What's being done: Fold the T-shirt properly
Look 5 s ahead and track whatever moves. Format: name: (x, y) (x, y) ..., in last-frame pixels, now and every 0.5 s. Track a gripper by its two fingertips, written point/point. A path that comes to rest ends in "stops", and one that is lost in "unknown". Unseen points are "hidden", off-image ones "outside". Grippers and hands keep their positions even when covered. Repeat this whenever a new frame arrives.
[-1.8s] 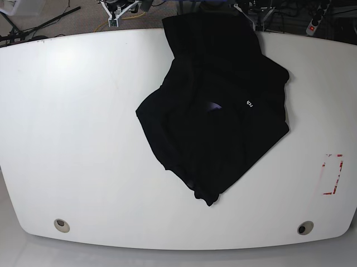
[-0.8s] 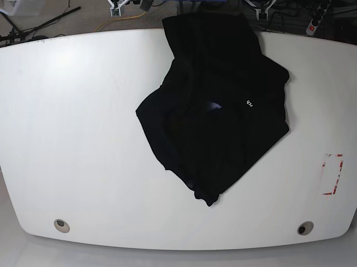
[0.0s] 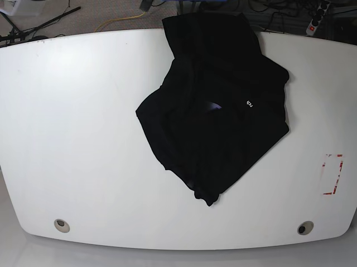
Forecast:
black T-shirt: (215, 105) (215, 105) (215, 105) (215, 105) (215, 105) (215, 105) (215, 105) (214, 105) (211, 106) (209, 106) (204, 112)
robot's left gripper: outside outside (290, 32)/(275, 31) (291, 43)/(275, 41) (297, 49)/(271, 47) (297, 53)/(273, 50) (310, 59)/(285, 58) (313, 70)/(290, 70) (298, 83)/(276, 81) (290, 90)/(269, 87) (280, 96)/(279, 96)
robot's right gripper: outside outside (122, 43)/(111, 45) (137, 88)/(117, 93) (136, 141)/(115, 144) (150, 156)/(131, 157) (171, 157)/(153, 157) (164, 156)/(164, 156) (158, 156)/(158, 156) (158, 156)/(158, 156) (142, 175)/(141, 175)

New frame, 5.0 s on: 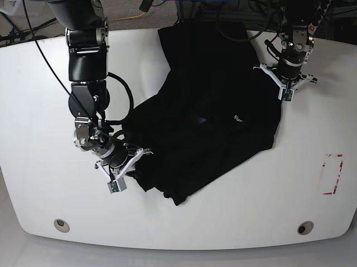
black T-shirt: (204, 112) (192, 144) (198, 205) (191, 209) (192, 192) (199, 157) (198, 145) (197, 141) (196, 139) stops
robot's left gripper: (280, 96)/(279, 96) (290, 148)/(289, 148) (313, 220)/(312, 220) (326, 266)/(325, 266) (291, 182)/(291, 181) (280, 119)/(280, 118) (283, 89)/(283, 89) (283, 84)/(282, 83) (284, 86)/(284, 85) stops
robot's right gripper: (142, 175)/(141, 175) (115, 215)/(115, 215) outside outside (76, 216)/(75, 216) (79, 145)/(78, 145) (87, 106)/(86, 106) (94, 91)/(80, 92) (130, 99)/(109, 103) (147, 98)/(127, 102) (155, 91)/(134, 99)

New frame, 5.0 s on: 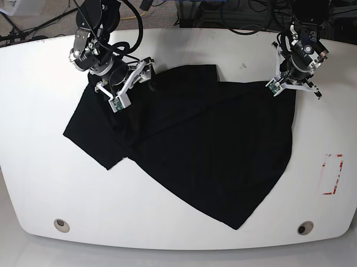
black T-shirt: (196, 139) (196, 139) (196, 139) (188, 130) (179, 121) (173, 116) (173, 115) (173, 115) (173, 115) (175, 115) (181, 112)
robot's left gripper: (286, 86)/(286, 86) (286, 86)/(286, 86) (286, 90)/(286, 89) (284, 102)/(284, 101) (263, 104)/(263, 104) (269, 108)/(260, 102) (311, 118)/(294, 114) (285, 111)/(270, 110) (276, 122)/(262, 122) (274, 120)/(273, 120) (312, 130)/(312, 130)
robot's right gripper: (155, 91)/(134, 99) (159, 102)/(139, 107) (156, 104)/(155, 104) (135, 87)/(134, 87) (105, 59)/(105, 59) (102, 55)/(102, 55) (108, 59)/(107, 59) (107, 62)/(106, 62) (107, 61)/(106, 61) (102, 65)/(102, 65) (95, 72)/(95, 72)

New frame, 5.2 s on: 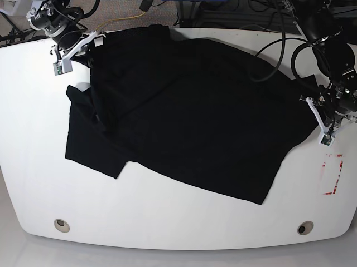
black T-shirt: (185, 111) (186, 110) (187, 108) (188, 107) (188, 107) (188, 107) (187, 110) (176, 123) (166, 148) (169, 179) (190, 214)
robot's left gripper: (319, 125)/(318, 125) (333, 120)/(314, 115) (327, 81)/(311, 80) (312, 75)/(297, 74) (302, 69)/(288, 67) (296, 69)/(293, 69) (308, 82)/(307, 82) (282, 139)/(282, 139) (282, 183)/(281, 182) (297, 233)/(296, 233) outside
robot's right gripper: (97, 68)/(96, 68) (97, 67)/(97, 67) (97, 67)/(97, 67) (97, 67)/(97, 67) (97, 67)/(97, 67) (97, 69)/(97, 69) (92, 64)/(92, 64) (85, 104)/(85, 104) (66, 160)/(66, 159) (67, 231)/(67, 231) outside

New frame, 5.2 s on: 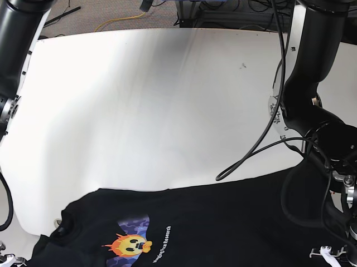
black T-shirt: (198, 228) (183, 197) (169, 166) (172, 141) (178, 123) (181, 110) (182, 111) (182, 120) (182, 128) stops
robot's left gripper: outside outside (292, 186)/(291, 186) (277, 98)/(276, 97) (296, 59)/(295, 58) (314, 43)/(313, 42) (314, 68)/(313, 68) (319, 107)/(318, 107) (311, 116)/(310, 115) (315, 120)/(304, 115) (340, 122)/(322, 119)
robot's right gripper: outside (30, 234)/(29, 234) (47, 161)/(47, 161) (64, 110)/(63, 110) (67, 79)/(67, 79) (69, 56)/(68, 56) (73, 67)/(72, 67) (79, 100)/(79, 100) (76, 115)/(76, 115) (74, 121)/(68, 120) (70, 103)/(50, 102)

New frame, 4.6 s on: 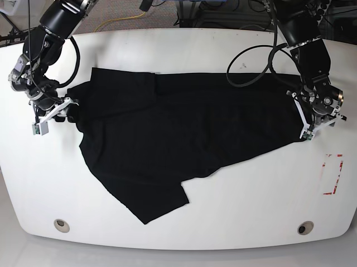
black T-shirt: (181, 129) (181, 129) (181, 129) (181, 129) (181, 118) (181, 107) stops
robot's left gripper: (320, 122)/(304, 115) (338, 114)/(321, 111) (334, 107)/(317, 105) (322, 94)/(310, 92) (324, 73)/(322, 72) (336, 78)/(322, 74) (353, 101)/(339, 100) (356, 100)/(342, 98) (356, 100)/(342, 99) outside/(348, 118) (345, 122)/(322, 122)
robot's right gripper: (75, 121)/(63, 120) (70, 101)/(51, 99) (78, 96)/(61, 93) (76, 95)/(75, 95) (74, 72)/(73, 72) (82, 72)/(60, 74) (87, 118)/(64, 121) (103, 162)/(83, 163) (121, 166)/(102, 167) (115, 166)/(106, 165) (112, 164)/(110, 164)

